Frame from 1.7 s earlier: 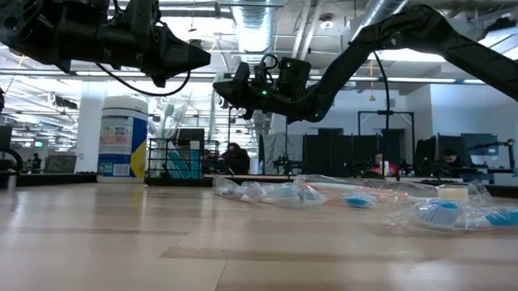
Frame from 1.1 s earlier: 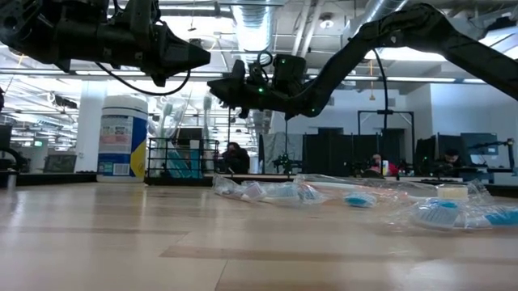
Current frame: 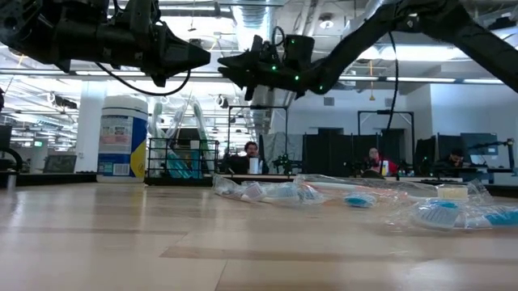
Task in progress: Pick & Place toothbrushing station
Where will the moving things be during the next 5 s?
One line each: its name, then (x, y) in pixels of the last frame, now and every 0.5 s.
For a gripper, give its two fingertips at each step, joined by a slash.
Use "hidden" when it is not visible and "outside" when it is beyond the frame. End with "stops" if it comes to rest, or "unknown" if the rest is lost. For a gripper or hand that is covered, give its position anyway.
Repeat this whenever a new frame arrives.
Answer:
wrapped orange toothbrush: (388, 190) (388, 190) (388, 190) (388, 190) (388, 190) (388, 190) (395, 192) (399, 193) (391, 181) (356, 148) (299, 107)
robot's left gripper: (210, 59)/(210, 57) (210, 60)/(210, 57) (210, 59)/(210, 57) (210, 57)/(210, 54) (210, 57)/(210, 54) (210, 57)/(210, 54) (210, 57)/(210, 54) (210, 57)/(210, 54) (210, 57)/(210, 54) (217, 22)/(217, 18) (250, 34)/(249, 40)
robot's right gripper: (219, 59)/(219, 67) (246, 80)/(246, 86) (295, 120)/(295, 126) (326, 150)/(324, 155) (372, 169)/(367, 174) (424, 177)/(416, 181) (444, 183)/(434, 184) (476, 209)/(464, 207) (456, 204)/(454, 204) (395, 162)/(394, 162) (322, 120)/(322, 120)

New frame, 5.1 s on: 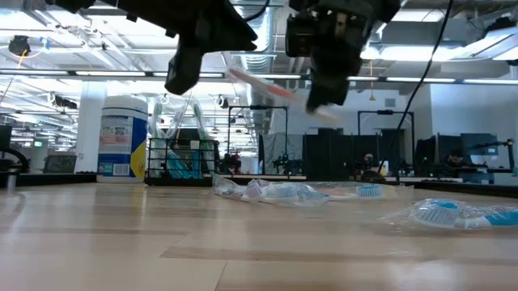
wrapped orange toothbrush: (283, 95) (256, 60) (255, 55) (256, 53) (256, 54) (251, 57) (233, 58) (214, 48) (207, 55) (206, 72) (205, 90)
robot's left gripper: (256, 39)/(255, 46) (259, 45)/(258, 58) (269, 41)/(264, 61) (268, 51)/(266, 56) (267, 54)/(267, 55) (262, 59)/(262, 59) (250, 72)/(250, 72) (221, 19)/(221, 19) (214, 51)/(214, 51) (219, 72)/(219, 72) (212, 79)/(213, 78)
robot's right gripper: (308, 110)/(308, 111) (278, 76)/(278, 77) (273, 64)/(273, 65) (271, 60)/(271, 60) (273, 53)/(272, 61) (284, 63)/(283, 77) (300, 37)/(298, 51) (303, 60)/(300, 70) (305, 66)/(301, 76) (308, 63)/(303, 73) (309, 64)/(303, 74)

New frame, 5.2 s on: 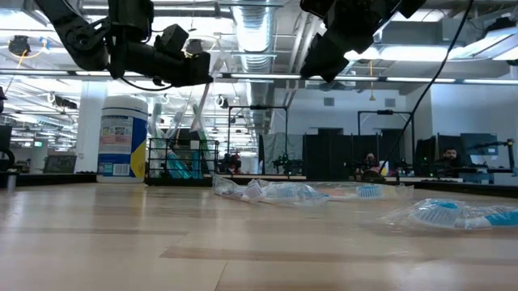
wrapped orange toothbrush: (205, 95) (206, 100) (208, 105) (210, 108) (212, 111) (213, 114) (214, 114) (215, 115) (215, 127) (212, 144) (212, 144)
robot's left gripper: (210, 80)/(210, 80) (208, 77)/(209, 77) (214, 87)/(214, 87) (214, 87)/(214, 87) (216, 97)/(216, 97) (215, 98)/(217, 98) (214, 99)/(218, 98) (215, 102)/(219, 101) (211, 105)/(219, 103) (211, 103)/(218, 101) (218, 64)/(223, 61)
robot's right gripper: (309, 64)/(303, 74) (309, 64)/(303, 74) (311, 66)/(305, 75) (311, 66)/(305, 75) (311, 66)/(305, 76) (313, 68)/(307, 77) (314, 68)/(307, 77) (315, 69)/(309, 78) (316, 70)/(309, 79) (318, 72)/(311, 81) (327, 80)/(321, 89)

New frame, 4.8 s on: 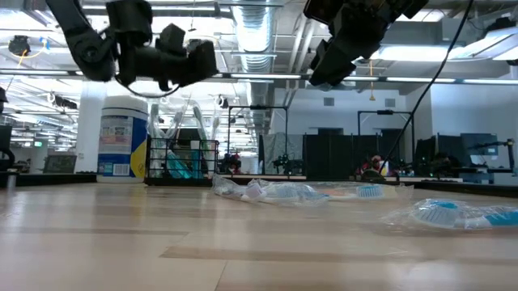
wrapped blue and white toothbrush: (476, 217) (476, 217) (476, 217) (476, 217) (476, 217) (476, 217) (480, 219) (464, 185) (392, 71) (322, 20) (285, 15)
robot's left gripper: (211, 75)/(218, 73) (228, 54)/(232, 50) (235, 51)/(238, 46) (235, 47)/(239, 42) (235, 49)/(239, 43) (235, 50)/(239, 45) (235, 50)/(239, 45) (235, 50)/(239, 45) (235, 50)/(239, 45) (237, 47)/(240, 41) (240, 27)/(241, 19)
robot's right gripper: (319, 73)/(313, 82) (346, 97)/(341, 105) (393, 109)/(387, 116) (453, 82)/(434, 94) (465, 176)/(440, 178) (477, 201)/(449, 200) (487, 236)/(456, 230) (443, 205)/(440, 204) (341, 46)/(341, 46) outside outside

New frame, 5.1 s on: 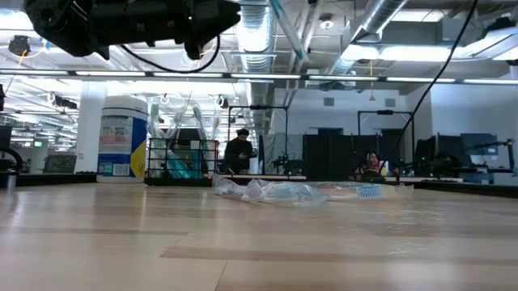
wrapped blue and white toothbrush: (279, 15) (262, 19) (259, 18) (258, 16) (258, 16) (258, 18) (254, 24) (235, 37) (209, 63) (203, 88) (205, 99)
robot's left gripper: (240, 17)/(240, 9) (239, 5)/outside outside outside outside outside outside (236, 10)/(236, 9) (210, 49)/(210, 48) (209, 72)/(210, 72) (209, 83)/(209, 82)
robot's right gripper: outside outside outside outside outside outside outside outside (269, 4)/(270, 16) (269, 21)/(269, 29) (270, 28)/(271, 35)

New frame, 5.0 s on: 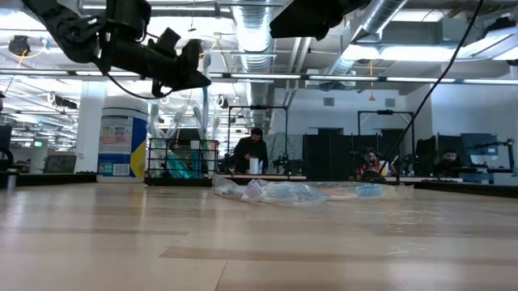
wrapped blue and white toothbrush: (205, 99) (210, 107) (212, 114) (210, 117) (204, 125) (204, 126) (204, 128) (202, 135) stops
robot's left gripper: (209, 83)/(209, 82) (212, 92)/(213, 91) (214, 101)/(214, 100) (213, 106)/(213, 106) (208, 114)/(209, 113) (207, 115)/(208, 114) (205, 116)/(210, 113) (204, 113)/(211, 109) (208, 77)/(213, 70) (222, 56)/(225, 48) (224, 50)/(225, 41)
robot's right gripper: (270, 28)/(271, 35) (271, 29)/(271, 35) (272, 32)/(273, 38) (273, 32)/(273, 38) (273, 32)/(273, 38) (272, 31)/(272, 37) (272, 30)/(272, 37) (272, 31)/(272, 37) (296, 61)/(295, 67) (345, 82)/(340, 88) (367, 78)/(361, 85)

